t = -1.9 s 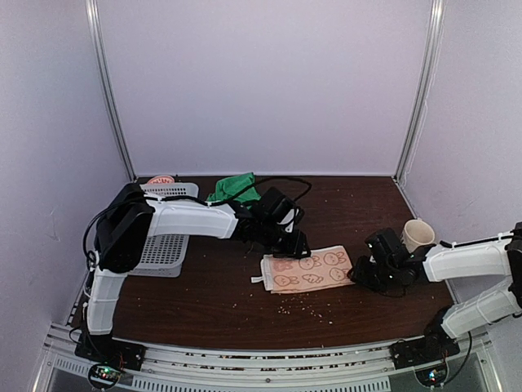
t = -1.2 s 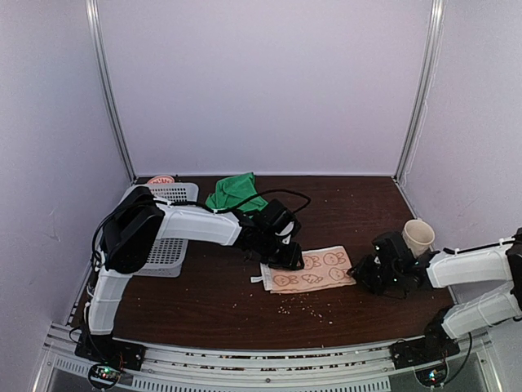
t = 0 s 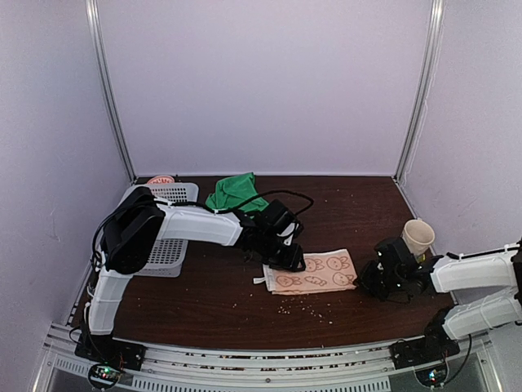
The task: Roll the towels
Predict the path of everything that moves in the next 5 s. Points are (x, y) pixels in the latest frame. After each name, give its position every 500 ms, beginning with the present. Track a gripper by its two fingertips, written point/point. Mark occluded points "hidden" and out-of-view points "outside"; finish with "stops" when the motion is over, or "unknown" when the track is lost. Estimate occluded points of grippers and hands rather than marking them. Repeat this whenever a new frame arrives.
left gripper: (296, 271)/(305, 269) (299, 274)/(308, 271) (299, 271)/(308, 268) (300, 259)/(309, 257) (306, 245)/(315, 243) (311, 244)/(320, 243) (285, 248)/(294, 246) (266, 260)/(274, 258) (276, 274)/(285, 272) (285, 278)/(293, 276) (273, 281)/(281, 279)
right gripper: (353, 282)/(357, 286) (353, 280)/(356, 283) (315, 291)/(318, 297) (303, 299)/(306, 307) (312, 307)/(315, 314) (313, 311)/(316, 319) (323, 310)/(326, 318) (338, 282)/(344, 288) (318, 262)/(325, 278) (315, 268)/(323, 280) (308, 271)/(319, 283)

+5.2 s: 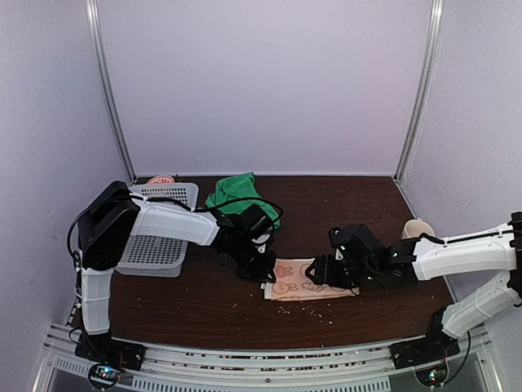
orange bunny-print towel: (311, 279) (287, 276) (279, 271) (275, 269) (275, 269) (275, 269) (275, 269) (277, 269) (283, 270) (293, 269) (288, 272)
left gripper: (267, 283)/(276, 281) (245, 277)/(253, 275) (241, 265)/(248, 263) (239, 264)/(247, 262) (240, 272)/(247, 269) (243, 271)/(251, 269) (252, 259)/(261, 258) (264, 262)/(273, 261) (266, 268)/(275, 265) (276, 274)/(285, 271) (279, 274)/(288, 271)
right gripper: (305, 272)/(316, 284) (287, 274)/(300, 285) (273, 275)/(286, 288) (274, 277)/(285, 290) (283, 277)/(295, 291) (296, 268)/(307, 282) (311, 265)/(319, 276) (316, 273)/(323, 281) (326, 275)/(329, 280) (330, 267)/(332, 271) (313, 276)/(316, 280)

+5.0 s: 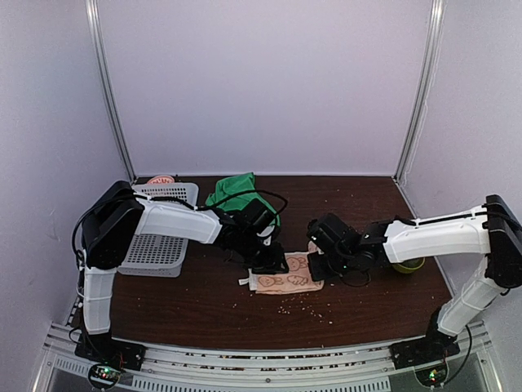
left gripper: (280, 274)/(289, 271) (282, 274)/(290, 272) (285, 273)/(293, 271) (291, 264)/(299, 261) (297, 257)/(304, 254) (298, 259)/(305, 256) (296, 267)/(302, 264) stops
right gripper: (312, 277)/(315, 281) (307, 285)/(311, 289) (304, 288)/(308, 293) (304, 288)/(308, 293) (304, 288)/(308, 293) (304, 288)/(308, 293) (304, 280)/(311, 287) (305, 267)/(316, 278) (308, 272)/(319, 281) (311, 274)/(321, 283) (314, 276)/(321, 283)

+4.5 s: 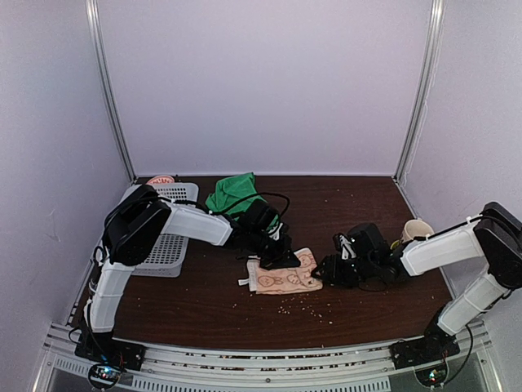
right gripper: (311, 274)/(321, 283) (314, 276)/(321, 283) (317, 279)/(321, 283) (312, 286)/(316, 289) (311, 288)/(315, 291) (311, 288)/(315, 291) (311, 288)/(315, 291) (310, 289)/(314, 291) (309, 289)/(313, 292) (306, 291)/(310, 293) (304, 291)/(308, 293)

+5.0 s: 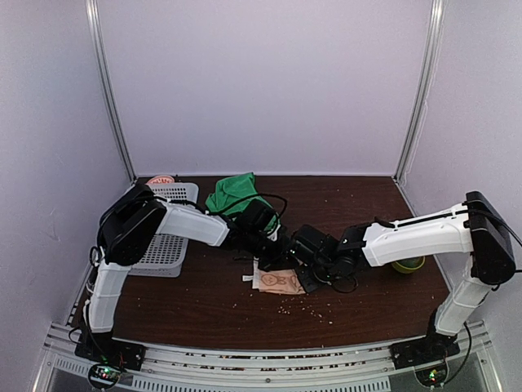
left gripper: (294, 269)/(300, 265) (293, 270)/(300, 266) (292, 271)/(299, 268) (291, 274)/(297, 270) (288, 274)/(294, 271) (284, 271)/(291, 268) (281, 265)/(287, 262) (278, 261)/(284, 257) (276, 267)/(282, 263) (270, 260)/(275, 256) (263, 249)/(269, 245)
right gripper: (304, 291)/(308, 293) (304, 291)/(308, 293) (303, 291)/(308, 293) (300, 290)/(304, 292) (298, 291)/(302, 293) (296, 291)/(300, 294) (292, 292)/(297, 295) (289, 293)/(294, 296) (289, 294)/(294, 297) (288, 296)/(293, 298) (290, 299)/(295, 301)

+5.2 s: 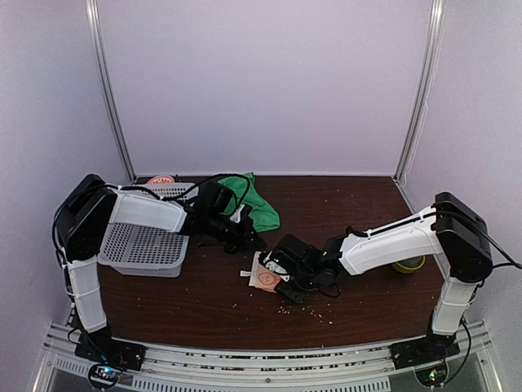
orange bunny-print towel: (275, 274) (275, 274) (276, 277) (284, 288) stops
left gripper: (262, 248)/(267, 244) (263, 243)/(271, 241) (263, 257)/(272, 255) (260, 274)/(268, 272) (253, 267)/(261, 264) (279, 261)/(285, 258) (290, 257)/(296, 254) (288, 268)/(295, 264) (289, 272)/(294, 269) stops
right gripper: (293, 301)/(298, 304) (293, 301)/(298, 304) (294, 303)/(299, 305) (308, 310)/(312, 311) (308, 310)/(313, 311) (308, 310)/(313, 312) (308, 311)/(313, 312) (307, 311)/(312, 313) (300, 303)/(311, 308) (300, 292)/(314, 301) (300, 278)/(315, 289)

